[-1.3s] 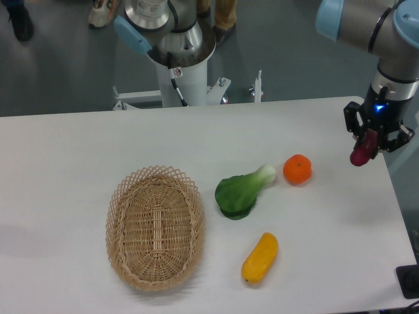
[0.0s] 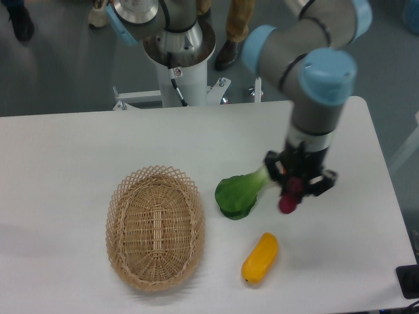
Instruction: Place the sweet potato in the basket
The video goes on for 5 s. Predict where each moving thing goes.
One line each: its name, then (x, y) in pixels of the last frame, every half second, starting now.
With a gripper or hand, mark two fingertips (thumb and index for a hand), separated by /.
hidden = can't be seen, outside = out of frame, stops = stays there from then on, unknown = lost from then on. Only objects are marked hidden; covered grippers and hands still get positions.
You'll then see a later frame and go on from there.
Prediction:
purple sweet potato: (291, 194) (207, 218) (180, 226) (160, 230) stops
human hand: outside outside outside outside outside outside (34, 92)/(54, 91) (143, 179)/(172, 179) (186, 222)/(218, 213) (197, 220)/(230, 209) (202, 216)/(235, 203)
gripper: (301, 198)/(288, 193) (214, 221)/(202, 217) (180, 233)/(170, 229) (166, 237)/(156, 233) (166, 238)/(155, 232) (178, 243)/(146, 228) (230, 230)/(194, 218) (261, 222)/(224, 209) (262, 221)/(225, 207) (262, 221)/(225, 207) (261, 206)/(224, 192)

